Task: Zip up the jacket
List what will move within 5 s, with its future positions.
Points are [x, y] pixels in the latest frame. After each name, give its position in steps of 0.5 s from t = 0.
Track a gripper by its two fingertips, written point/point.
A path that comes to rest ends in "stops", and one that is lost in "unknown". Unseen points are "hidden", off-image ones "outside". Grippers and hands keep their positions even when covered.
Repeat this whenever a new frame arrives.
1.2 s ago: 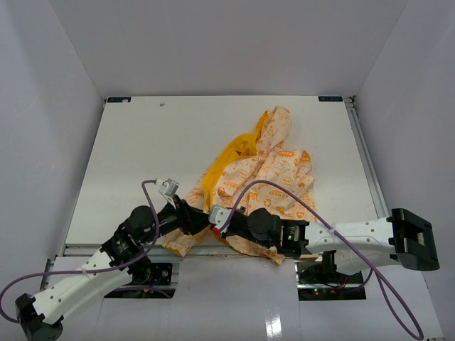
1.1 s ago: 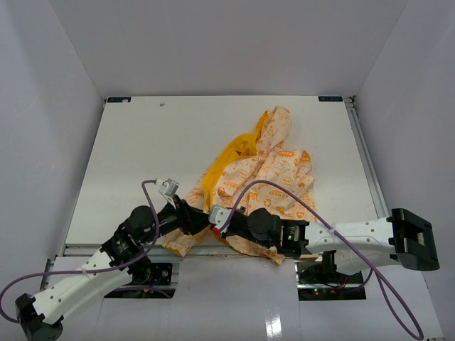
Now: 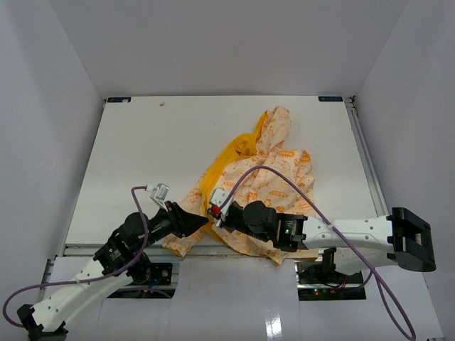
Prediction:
orange patterned jacket: [252, 193] [252, 193] [252, 193] [252, 193] [252, 193] [250, 194] [245, 194] [235, 190] [228, 188] [225, 187] [224, 181]
robot's left gripper: [203, 217]/[208, 218] [208, 217]/[208, 217] [208, 219]/[208, 219] [206, 220]/[206, 220] [207, 223]/[207, 223] [205, 221]/[205, 221] [180, 200]/[180, 200] [156, 199]/[156, 199] [149, 201]/[149, 201] [183, 174]/[183, 174] [174, 144]/[174, 144]
robot's right gripper: [207, 210]/[207, 210] [207, 210]/[207, 210] [206, 201]/[206, 201] [201, 195]/[201, 195] [221, 171]/[221, 171] [246, 147]/[246, 147] [263, 131]/[263, 131] [287, 124]/[287, 124] [296, 123]/[296, 123] [301, 114]/[301, 114] [279, 128]/[279, 128]

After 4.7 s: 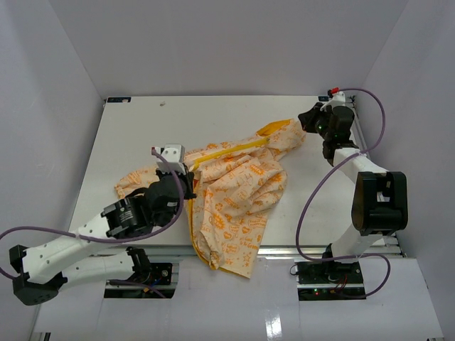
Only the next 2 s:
orange patterned jacket: [226, 187] [223, 178] [205, 155] stops
robot's left gripper: [191, 171]/[191, 171] [181, 138]/[181, 138] [149, 106]/[157, 104] [167, 123]/[189, 123] [193, 166]/[209, 172]
robot's right gripper: [299, 115]/[299, 115] [269, 135]/[269, 135] [266, 141]/[266, 141] [257, 150]/[278, 146] [271, 173]/[292, 167]

